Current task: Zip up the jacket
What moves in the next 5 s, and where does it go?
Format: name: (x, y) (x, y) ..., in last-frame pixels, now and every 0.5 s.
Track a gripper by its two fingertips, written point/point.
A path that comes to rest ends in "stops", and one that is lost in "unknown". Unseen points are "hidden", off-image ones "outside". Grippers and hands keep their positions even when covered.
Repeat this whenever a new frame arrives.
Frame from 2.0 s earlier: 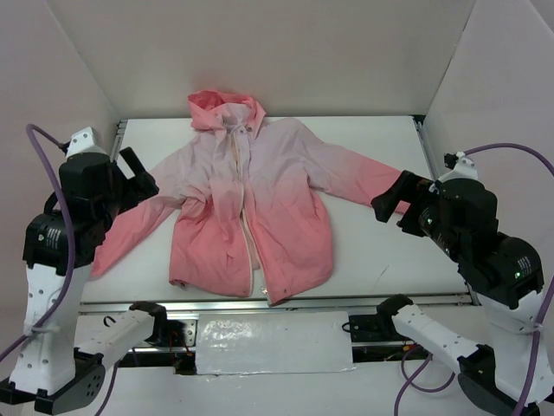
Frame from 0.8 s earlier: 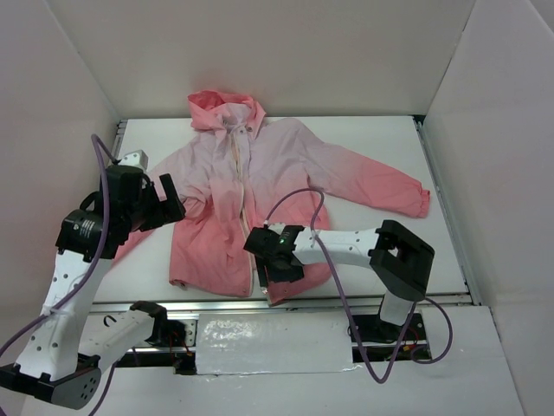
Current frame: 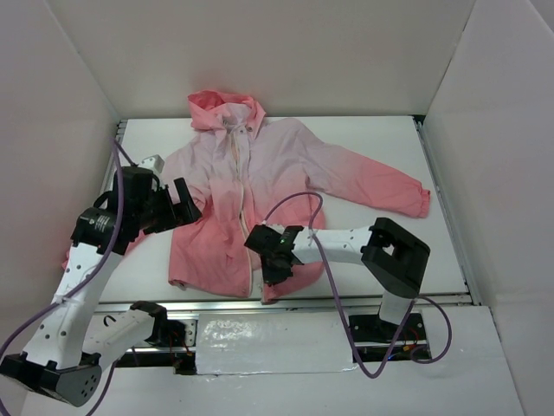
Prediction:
robot's left gripper: (171, 221)/(200, 213) (228, 233)/(242, 227) (256, 238)/(268, 234) (270, 234)/(270, 234) (281, 230)/(281, 230) (285, 230)/(285, 230) (296, 233)/(296, 233) (297, 230)/(297, 230) (283, 237)/(283, 237) (294, 231)/(294, 231) (300, 232)/(300, 232)
robot's right gripper: (271, 283)/(271, 283) (267, 251)/(267, 251) (267, 252)/(267, 252) (270, 253)/(273, 252) (262, 257)/(272, 252) (279, 248)/(293, 247) (279, 250)/(290, 250) (283, 242)/(293, 243) (295, 243)/(304, 243) (278, 259)/(286, 258) (278, 255)/(289, 254)

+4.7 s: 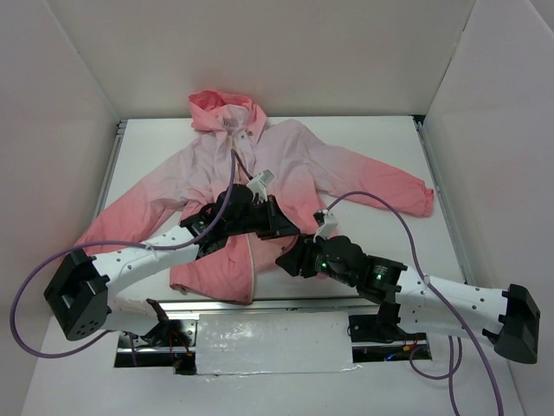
robot's right gripper: (277, 259)/(286, 258) (275, 257)/(285, 255) (278, 254)/(286, 253) (278, 252)/(285, 252) (276, 250)/(283, 250) (276, 246)/(281, 246) (278, 247)/(279, 247) (278, 247)/(279, 247) (271, 254)/(272, 254) (265, 262)/(272, 263) (290, 265)/(299, 267)

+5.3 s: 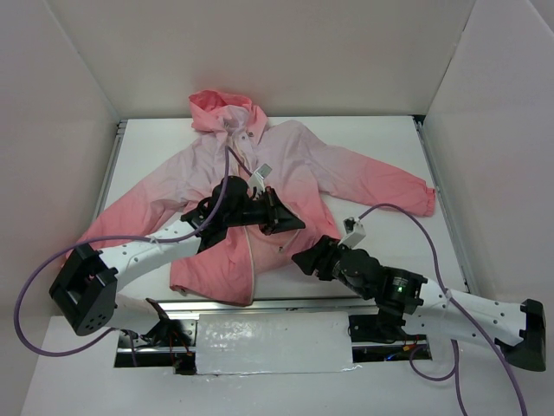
robot's left gripper: (304, 224)/(304, 224) (308, 226)/(308, 226) (304, 229)/(312, 223) (297, 237)/(305, 234) (297, 243)/(302, 243) (299, 243)/(299, 243) (302, 239)/(302, 239) (305, 234)/(305, 234) (299, 234)/(299, 234) (298, 238)/(298, 238) (301, 239)/(301, 239)
robot's right gripper: (294, 256)/(308, 258) (292, 244)/(301, 245) (298, 241)/(298, 241) (303, 246)/(303, 246) (301, 245)/(301, 245) (301, 246)/(301, 246) (310, 246)/(317, 246) (304, 244)/(316, 245) (319, 230)/(325, 231) (302, 247)/(313, 248) (296, 248)/(304, 248)

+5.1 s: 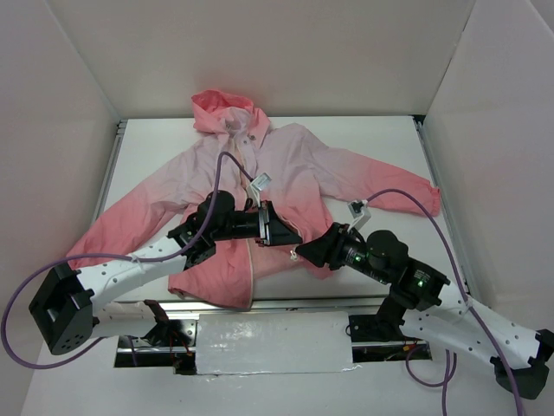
robot's left gripper: (302, 239)/(302, 239) (301, 239)/(301, 239) (300, 237)/(300, 237) (300, 235)/(300, 235) (271, 218)/(293, 214) (222, 275)/(245, 272) (224, 292)/(247, 292) (225, 262)/(247, 259) (227, 262)/(251, 262) (229, 270)/(252, 269) (234, 279)/(249, 278)
robot's right gripper: (296, 248)/(304, 248) (298, 250)/(302, 249) (296, 250)/(299, 250) (296, 248)/(297, 248) (295, 248)/(296, 247) (299, 239)/(301, 239) (301, 234)/(303, 235) (307, 223)/(309, 223) (306, 220)/(308, 221) (307, 225)/(308, 225) (307, 229)/(309, 229)

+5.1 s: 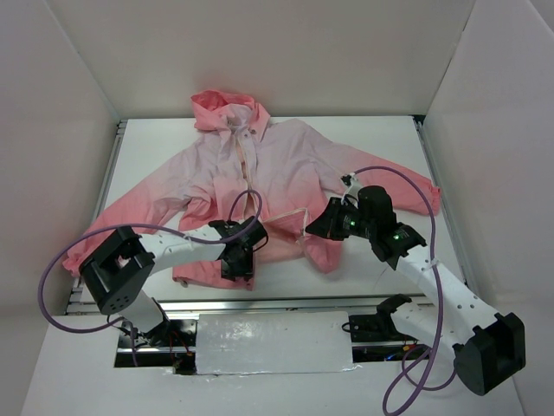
robot's left gripper: (235, 279)/(247, 279) (246, 279)/(246, 279) (237, 278)/(252, 278) (247, 287)/(262, 286) (246, 287)/(262, 287) (245, 287)/(261, 285) (244, 284)/(261, 283) (244, 287)/(258, 286) (257, 291)/(260, 291) (267, 262)/(270, 262) (269, 247)/(271, 247)
robot's right gripper: (307, 229)/(309, 229) (308, 231)/(309, 231) (308, 232)/(309, 233) (308, 234)/(310, 235) (309, 236)/(311, 236) (310, 237)/(311, 237) (310, 237)/(312, 237) (311, 239)/(312, 239) (311, 241)/(313, 241) (310, 246)/(311, 246) (298, 256)/(299, 256)

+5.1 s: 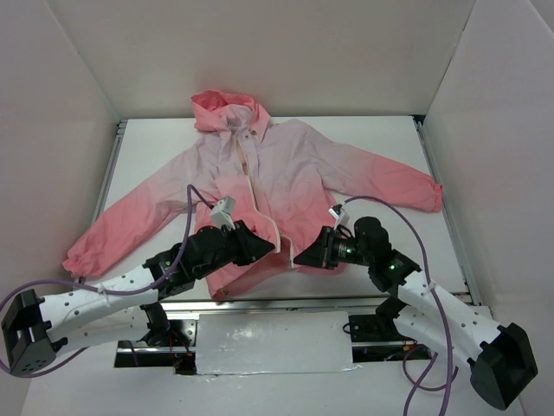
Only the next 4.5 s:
robot's left gripper: (271, 245)/(273, 244) (270, 243)/(272, 243) (271, 243)/(273, 242) (268, 240)/(270, 240) (269, 240)/(270, 240) (269, 240)/(271, 239) (270, 240)/(271, 239) (270, 240)/(271, 240) (265, 239)/(267, 238) (264, 235)/(266, 235)
robot's right gripper: (294, 259)/(296, 260) (288, 255)/(288, 255) (285, 253)/(285, 252) (289, 247)/(290, 247) (287, 247)/(288, 247) (287, 248)/(287, 248) (286, 248)/(286, 247) stops

